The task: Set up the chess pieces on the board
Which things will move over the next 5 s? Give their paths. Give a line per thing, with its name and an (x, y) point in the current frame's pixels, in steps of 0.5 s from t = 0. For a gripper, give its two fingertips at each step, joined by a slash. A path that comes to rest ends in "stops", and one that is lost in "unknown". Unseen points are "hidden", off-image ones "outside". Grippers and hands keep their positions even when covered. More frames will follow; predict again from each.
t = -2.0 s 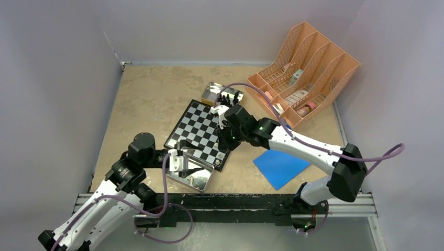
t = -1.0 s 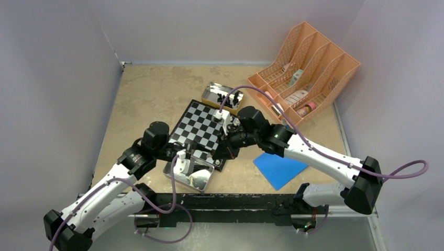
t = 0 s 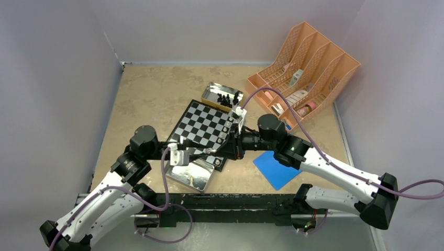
white chess pawn: (207, 150) (207, 147) (206, 145) (205, 144) (210, 137) (218, 140) hidden hidden hidden hidden hidden
robot's left gripper: (211, 149)/(210, 154) (207, 143)/(208, 148) (207, 142)/(208, 147) (207, 141)/(208, 146) (204, 137)/(208, 156) (192, 137)/(201, 159) (185, 137)/(196, 158) (185, 138)/(196, 159) (185, 138)/(196, 159) (185, 138)/(196, 159) (176, 134)/(195, 142)
robot's right gripper: (215, 153)/(215, 152) (213, 144)/(214, 141) (210, 142)/(211, 139) (209, 142)/(210, 142) (213, 136)/(214, 135) (220, 134)/(220, 133) (222, 141)/(222, 141) (222, 145)/(222, 145) (223, 146)/(223, 146) (221, 147)/(225, 146) (219, 136)/(226, 134)

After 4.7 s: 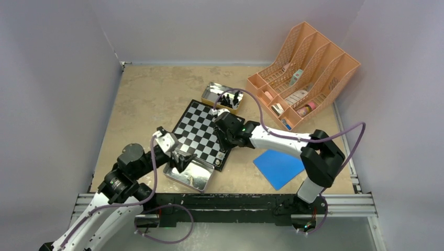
tall white chess piece: (191, 180) (191, 180) (191, 180) (191, 180) (191, 180) (191, 180) (191, 180) (191, 180) (191, 180) (191, 175) (191, 171)
robot's left gripper: (183, 135)/(197, 154) (175, 142)/(194, 141) (168, 161)/(184, 150) (171, 157)/(186, 150) (177, 163)/(188, 160) (189, 170)/(195, 168) (187, 174)/(195, 172) (187, 177)/(195, 175) (189, 180)/(194, 179) (191, 169)/(193, 169) (189, 170)/(194, 170)
robot's right gripper: (221, 146)/(226, 144) (224, 132)/(230, 130) (227, 132)/(233, 129) (223, 134)/(228, 131) (221, 134)/(226, 131) (222, 133)/(226, 131) (223, 133)/(228, 130) stops

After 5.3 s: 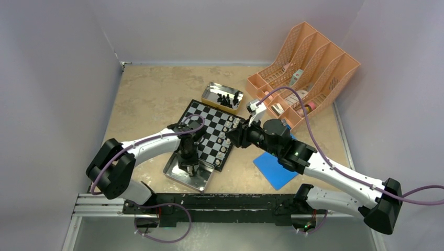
tall white chess piece: (191, 171) (190, 171) hidden (204, 151) (209, 148) (209, 148) (209, 148) (215, 136) (227, 136) (228, 140) (228, 141)
robot's left gripper: (188, 171)/(195, 170) (189, 172)/(192, 172) (195, 162)/(198, 162) (202, 150)/(205, 151) (207, 152)/(209, 154) (209, 151)/(211, 154) (209, 151)/(211, 154) (206, 149)/(213, 157) (191, 141)/(207, 151) (178, 137)/(196, 147) (179, 138)/(196, 148)
robot's right gripper: (226, 133)/(231, 130) (226, 132)/(231, 130) (223, 136)/(228, 133) (218, 142)/(222, 139) (211, 141)/(215, 138) (210, 146)/(214, 143) (210, 147)/(211, 147) (217, 132)/(218, 131) (229, 129)/(230, 128) (232, 133)/(234, 133) (233, 132)/(235, 132)

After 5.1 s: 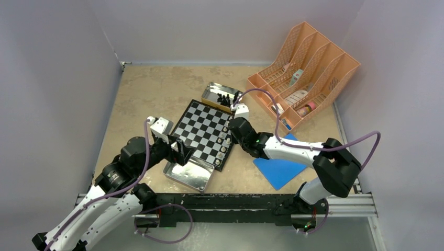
robot's left gripper: (179, 138)/(195, 147) (178, 138)/(195, 148) (178, 138)/(195, 148) (178, 138)/(195, 148) (178, 138)/(195, 148) (178, 138)/(195, 148) (178, 138)/(195, 147) (173, 138)/(190, 145) (169, 141)/(187, 144) (149, 139)/(163, 141) (131, 145)/(140, 147)
robot's right gripper: (233, 132)/(234, 132) (231, 135)/(232, 135) (229, 136)/(231, 136) (231, 136)/(232, 135) (229, 135)/(230, 134) (229, 135)/(230, 134) (228, 134)/(232, 133) (221, 124)/(225, 123) (208, 130)/(212, 128) (178, 158)/(178, 153) (182, 161)/(180, 156)

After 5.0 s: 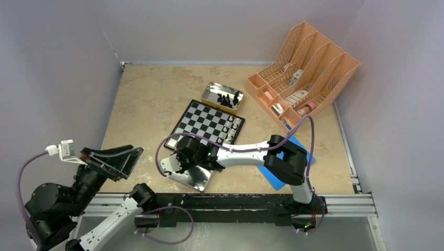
white chess pawn: (201, 185) (201, 185) (200, 185) (199, 186) (198, 186) hidden hidden hidden hidden hidden (203, 141)
robot's left gripper: (132, 144)/(141, 147) (128, 146)/(137, 149) (126, 148)/(134, 151) (125, 149)/(133, 152) (125, 149)/(133, 151) (137, 147)/(148, 148) (155, 145)/(169, 145) (159, 144)/(172, 145) (162, 144)/(176, 145) (164, 144)/(177, 145) (168, 145)/(181, 145)
robot's right gripper: (182, 161)/(180, 156) (185, 161)/(182, 156) (186, 161)/(182, 158) (184, 160)/(181, 157) (183, 161)/(182, 160) (183, 165)/(183, 164) (190, 145)/(190, 144) (197, 136)/(197, 136) (199, 138)/(200, 138) (199, 141)/(200, 139) (198, 133)/(200, 129)

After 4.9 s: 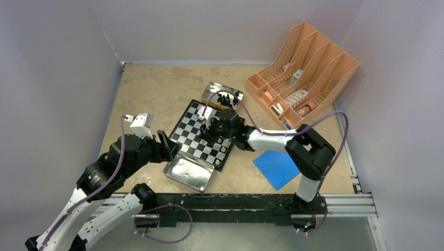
white chess pawn: (203, 141) (203, 141) (203, 141) (203, 141) (203, 141) (203, 141) (204, 142) (208, 143) (212, 145) (216, 146) (216, 146)
robot's left gripper: (167, 145)/(180, 145) (178, 143)/(192, 144) (193, 137)/(202, 138) (201, 134)/(206, 135) (201, 136)/(205, 137) (202, 138)/(205, 139) (205, 140)/(206, 140) (214, 142)/(215, 142) (216, 144)/(219, 144) (215, 141)/(220, 142) (203, 143)/(209, 143)
robot's right gripper: (198, 136)/(200, 132) (213, 117)/(218, 114) (236, 121)/(241, 119) (242, 120)/(247, 118) (243, 121)/(249, 119) (244, 120)/(249, 119) (243, 121)/(249, 120) (243, 121)/(249, 120) (244, 121)/(249, 119) (242, 122)/(248, 120) (239, 126)/(245, 124)

